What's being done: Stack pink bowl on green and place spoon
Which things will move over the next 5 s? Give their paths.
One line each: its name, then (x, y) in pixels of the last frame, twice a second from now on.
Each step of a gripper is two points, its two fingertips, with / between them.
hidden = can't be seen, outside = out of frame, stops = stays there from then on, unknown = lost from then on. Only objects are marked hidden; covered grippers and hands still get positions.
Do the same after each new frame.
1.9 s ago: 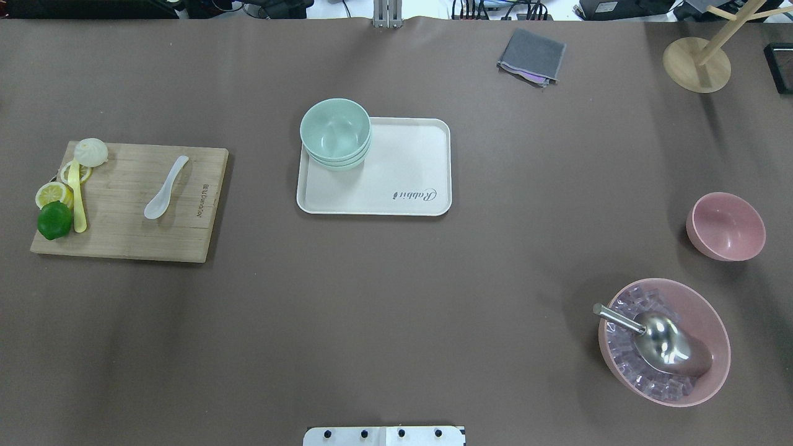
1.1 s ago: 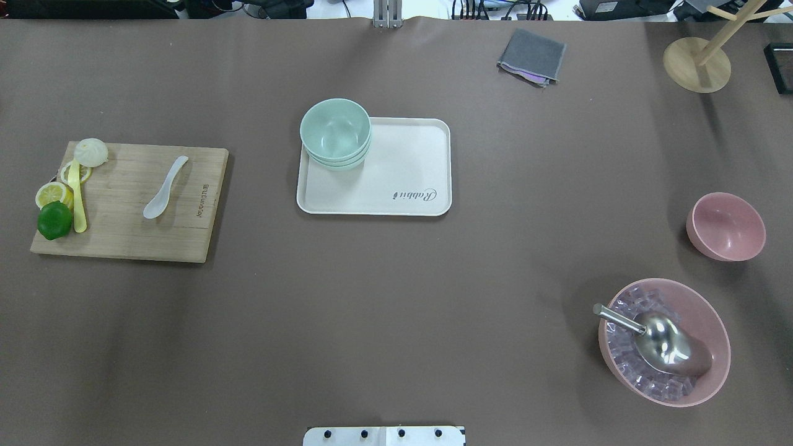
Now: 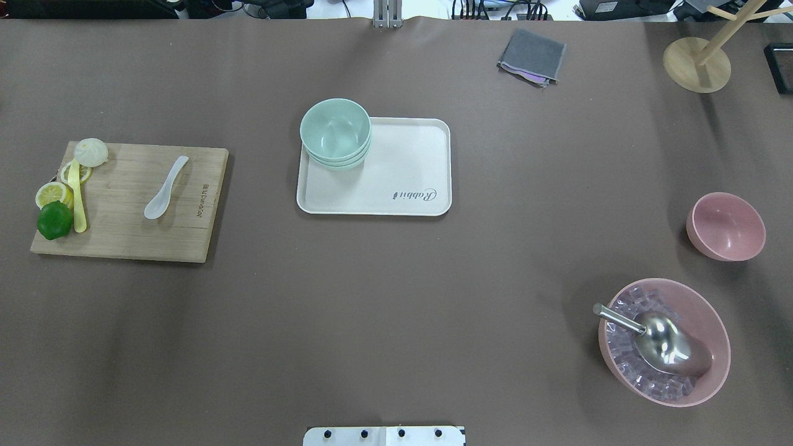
small pink bowl: (726, 227) (726, 227) (726, 227) (726, 227) (726, 227) (726, 227) (726, 227) (726, 227) (726, 227) (721, 218) (703, 178)
robot's left gripper: outside outside outside outside outside outside outside outside/(18, 125) outside/(39, 128) outside/(43, 127) (67, 136)/(110, 141)
robot's right gripper: outside outside outside outside outside (781, 149)/outside (746, 170)/(784, 169) (735, 212)/(772, 208) (739, 224)/(765, 222) (742, 220)/(743, 220) (726, 186)/(727, 186)

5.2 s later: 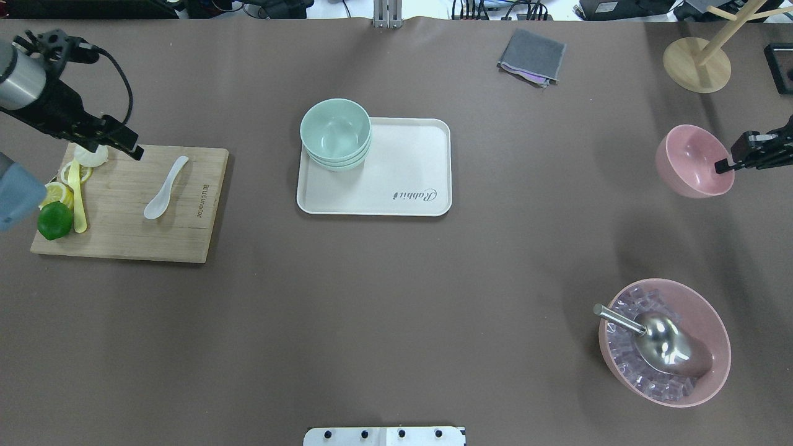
small pink bowl: (695, 161) (672, 127) (655, 103) (637, 78) (636, 77) (636, 77) (634, 78) (633, 77) (608, 69) (549, 65) (430, 87)
white soup spoon: (164, 191) (164, 191) (164, 191) (164, 191) (164, 191) (164, 191) (164, 191) (167, 193) (159, 181) (153, 167) (158, 173)
robot's left gripper: (96, 147)/(138, 155) (129, 158)/(166, 168) (147, 161)/(179, 171) (147, 162)/(181, 172) (147, 166)/(180, 176) (153, 168)/(183, 177) (160, 174)/(185, 182) (170, 180)/(182, 183) (173, 178)/(179, 180) (154, 148)/(160, 149) (147, 144)/(153, 145)
robot's right gripper: (716, 169)/(717, 169) (683, 121)/(685, 122) (664, 99)/(666, 100) (660, 95)/(662, 96) (659, 95)/(660, 95) (659, 95)/(660, 96) (658, 96)/(660, 97) (657, 95)/(658, 96) (651, 91)/(652, 92) (574, 86)/(575, 88) (456, 106)/(458, 107)

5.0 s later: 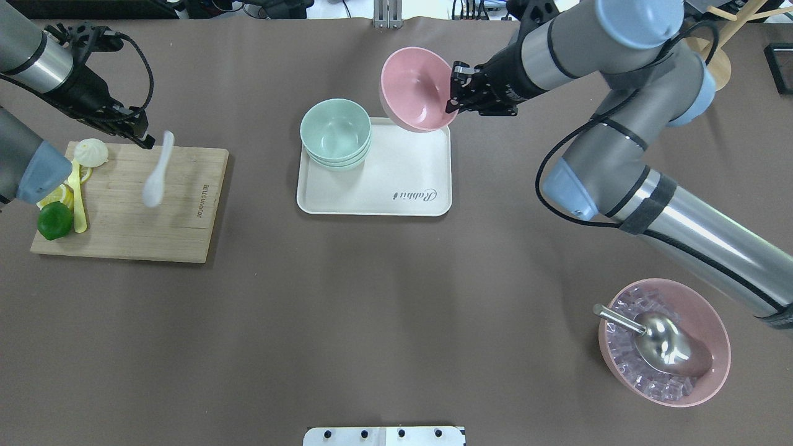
small pink bowl: (419, 89) (365, 77) (350, 68) stops
robot's left gripper: (148, 144)/(152, 145) (150, 144)/(151, 144) (151, 143)/(152, 143) (151, 143)/(152, 143) (154, 143)/(154, 143) (153, 144)/(173, 142) (140, 168)/(185, 165) (148, 183)/(187, 181) (154, 187)/(180, 186) (154, 188)/(178, 187) (150, 178)/(167, 177)
robot's right gripper: (450, 107)/(451, 108) (391, 95)/(393, 96) stops

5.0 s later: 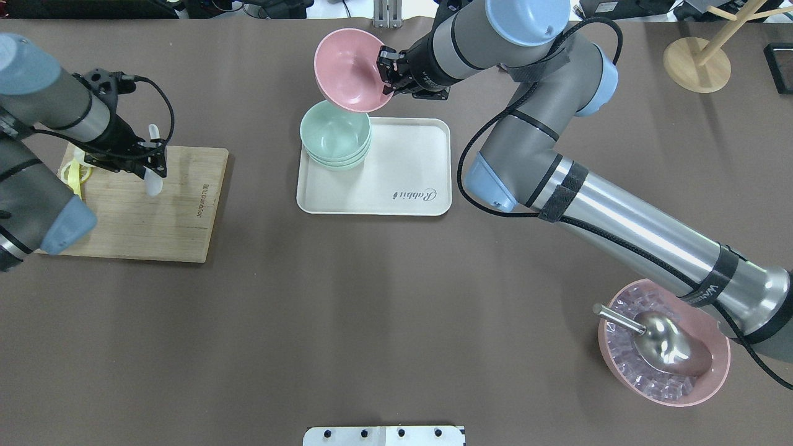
small pink bowl: (353, 69) (347, 85) (332, 99) (334, 113) (336, 124) stops
white soup spoon: (154, 164) (130, 138) (130, 133) (143, 125) (174, 111) (281, 81) (317, 90) (337, 117) stops
robot's left gripper: (147, 175)/(164, 173) (123, 151)/(140, 147) (124, 147)/(141, 143) (126, 147)/(142, 143) (165, 121)/(182, 116) (279, 95)/(295, 90) (312, 105)/(328, 101) (322, 119)/(345, 113) (244, 100)/(287, 95) (58, 73)/(102, 85) outside
robot's right gripper: (387, 91)/(389, 92) (381, 107)/(383, 108) (364, 115)/(366, 116) (360, 114)/(369, 118) (365, 100)/(405, 118) (438, 98)/(479, 107) (471, 99)/(511, 103) (483, 96)/(522, 100) (507, 99)/(547, 103) (565, 112)/(605, 116) (698, 143)/(739, 142)

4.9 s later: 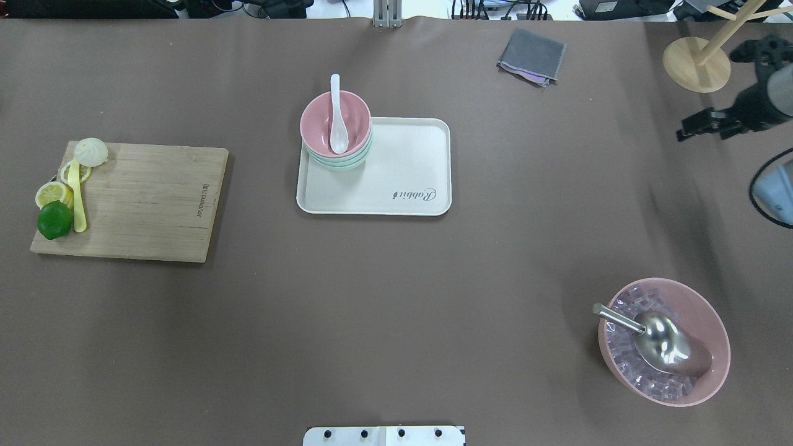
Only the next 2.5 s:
robot's right gripper: (675, 137)/(715, 135) (772, 173)/outside outside outside stops

